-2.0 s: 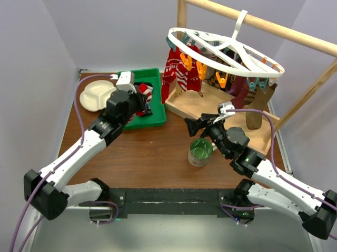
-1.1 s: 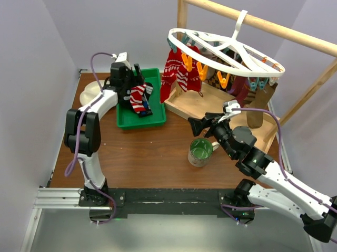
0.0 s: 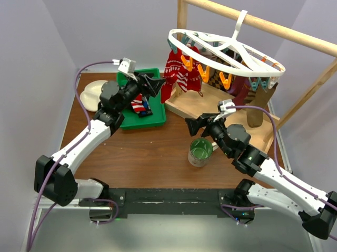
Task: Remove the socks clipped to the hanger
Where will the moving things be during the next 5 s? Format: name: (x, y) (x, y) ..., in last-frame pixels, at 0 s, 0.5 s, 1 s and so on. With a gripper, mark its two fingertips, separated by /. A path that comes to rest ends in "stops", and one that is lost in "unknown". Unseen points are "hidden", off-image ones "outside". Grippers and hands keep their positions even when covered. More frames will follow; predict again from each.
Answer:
white round clip hanger: (227, 52) (227, 52) (230, 53) (233, 55) (236, 56) stops
red patterned sock: (170, 76) (171, 76) (176, 83) (182, 93) (186, 100) (187, 100) (189, 102) stops
red and white striped sock: (182, 71) (182, 71) (182, 75) (181, 80) (181, 84) stops
red patterned sock: (193, 71) (193, 71) hidden hidden hidden (193, 80) stops
robot's left gripper: (154, 74)/(165, 79) (166, 67)/(176, 72) (181, 71)/(181, 71) (187, 88)/(187, 88) (189, 98)/(189, 98) (190, 99)/(190, 99) (190, 99)/(190, 99) (187, 91)/(194, 96) (185, 69)/(194, 75) (183, 68)/(193, 74) (179, 70)/(190, 75)
robot's right gripper: (186, 118)/(202, 113) (183, 118)/(199, 113) (182, 116)/(198, 111) (182, 114)/(198, 108) (181, 112)/(198, 105) (175, 108)/(193, 101) (184, 103)/(184, 103) stops

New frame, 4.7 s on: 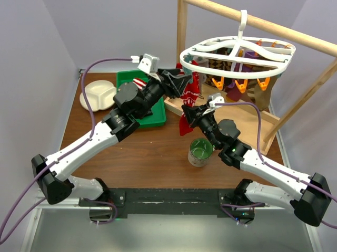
white round clip hanger: (237, 56) (237, 56) (237, 56) (236, 56) (232, 55) stops
red patterned sock: (190, 103) (190, 103) (190, 103) (190, 105) (191, 107) (188, 111) (185, 113) (170, 106) (154, 99) (148, 98) (145, 102)
red and white striped sock: (183, 85) (183, 85) (183, 85) (182, 85) (183, 81) (184, 78) (184, 74) stops
robot's left gripper: (180, 70)/(191, 75) (181, 71)/(192, 76) (187, 68)/(195, 72) (191, 67)/(193, 68) (188, 67)/(199, 74) (181, 80)/(190, 87) (185, 90)/(194, 95) (181, 89)/(181, 89) (153, 78)/(153, 78) (138, 78)/(153, 77) (133, 64)/(148, 62)
robot's right gripper: (183, 105)/(184, 105) (183, 105)/(183, 105) (183, 105)/(183, 105) (184, 106)/(184, 106) (184, 107)/(184, 107) (181, 109)/(181, 109) (178, 112)/(178, 112) (173, 115)/(184, 109) (179, 113)/(193, 107) (185, 119)/(200, 112) (187, 121)/(202, 115)

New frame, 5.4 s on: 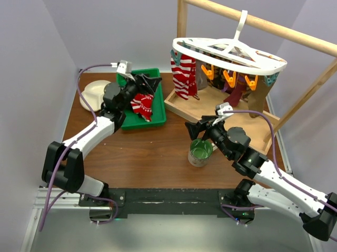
white round clip hanger: (230, 55) (230, 55) (230, 55) (232, 55) (237, 55) (244, 56) (250, 56) stops
red and white striped sock: (182, 75) (182, 76) (183, 75) (185, 80) (188, 89) (193, 95) (197, 99) (199, 102) stops
red patterned sock: (192, 76) (192, 76) (192, 76) (191, 78) (190, 83) (190, 89) (193, 94) stops
robot's left gripper: (149, 74)/(160, 77) (162, 60)/(171, 68) (174, 58)/(181, 64) (182, 68)/(182, 68) (187, 82)/(187, 82) (197, 94)/(197, 94) (202, 95)/(202, 95) (204, 95)/(204, 95) (206, 94)/(206, 94) (204, 91)/(210, 95) (193, 80)/(202, 87)
robot's right gripper: (186, 122)/(202, 116) (187, 122)/(202, 116) (188, 123)/(204, 117) (189, 123)/(205, 117) (192, 121)/(208, 115) (192, 117)/(209, 112) (188, 111)/(205, 107) (189, 103)/(207, 101) (201, 100)/(201, 100) stops

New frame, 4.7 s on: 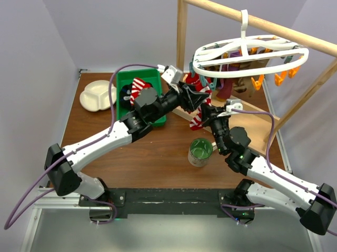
white round clip hanger: (250, 56) (251, 56) (251, 56) (251, 56) (250, 56) (249, 56) (249, 57) (247, 56) (244, 56) stops
red and white striped sock: (201, 104) (200, 104) (199, 104) (199, 104) (199, 104) (202, 108) (203, 109) (201, 111) (197, 113) stops
red patterned sock: (193, 94) (193, 93) (192, 93) (192, 93) (191, 93) (191, 91) (192, 90) (191, 91) (189, 88) stops
robot's left gripper: (201, 88)/(209, 94) (189, 75)/(197, 81) (193, 74)/(201, 81) (197, 70)/(204, 76) (201, 69)/(203, 71) (201, 68)/(202, 69) (201, 68)/(202, 69) (195, 74)/(201, 81) (191, 88)/(199, 95) (193, 94)/(200, 99) (189, 96)/(199, 101)
robot's right gripper: (202, 101)/(202, 101) (201, 103)/(201, 103) (201, 102)/(201, 102) (200, 102)/(200, 102) (200, 102)/(200, 102) (202, 103)/(202, 103) (203, 107)/(203, 107) (201, 108)/(201, 108) (196, 110)/(196, 109) stops

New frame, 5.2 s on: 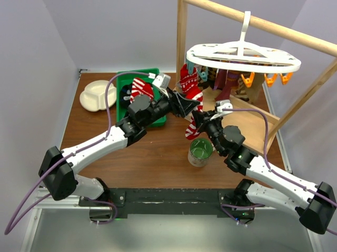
white round clip hanger: (243, 56) (243, 56) (243, 56) (243, 56) (243, 56) (243, 56) (243, 56) (243, 56) (244, 56) (251, 57) (254, 57)
red and white striped sock: (195, 113) (189, 115) (173, 113) (158, 102) (154, 97) stops
red patterned sock: (189, 86) (189, 86) (189, 86) (189, 86) (189, 86) (189, 86) (189, 86) (189, 86) (189, 86) (196, 97) (198, 100)
robot's left gripper: (191, 97)/(199, 101) (190, 103)/(190, 103) (164, 103)/(164, 103) (151, 85)/(151, 85) (142, 81)/(154, 79) (145, 78)/(156, 80) (171, 82)/(178, 85) (177, 71)/(184, 76) (185, 71)/(185, 71) (197, 87)/(197, 87) (199, 92)/(199, 92)
robot's right gripper: (194, 110)/(194, 110) (187, 111)/(198, 109) (193, 112)/(208, 110) (195, 115)/(210, 112) (194, 118)/(210, 114) (189, 117)/(206, 113) (191, 117)/(208, 114) (188, 117)/(204, 113) (188, 116)/(205, 113) (194, 109)/(212, 105) (192, 106)/(209, 100)

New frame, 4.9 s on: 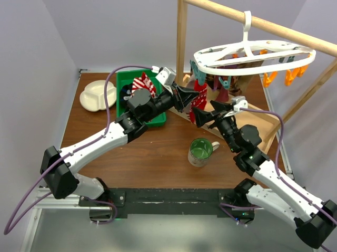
red patterned sock: (199, 100) (197, 101) (196, 104) (196, 104) (196, 104) (196, 104) (195, 105) (195, 106) (196, 108) (196, 110) (195, 112)
robot's left gripper: (199, 92)/(199, 92) (199, 94)/(199, 94) (199, 93)/(199, 93) (198, 89)/(201, 91) (193, 81)/(199, 84) (194, 71)/(201, 74) (195, 66)/(201, 69) (198, 66)/(201, 67) (198, 67)/(201, 68) (194, 71)/(205, 77) (190, 80)/(199, 84)
robot's right gripper: (193, 106)/(210, 100) (182, 104)/(199, 98) (194, 94)/(195, 94) (195, 95)/(195, 95) (194, 96)/(194, 96) (194, 95)/(194, 95) (194, 95)/(194, 95) (193, 96)/(193, 96) (195, 100)/(195, 100) (195, 100)/(195, 100) (193, 102)/(193, 102)

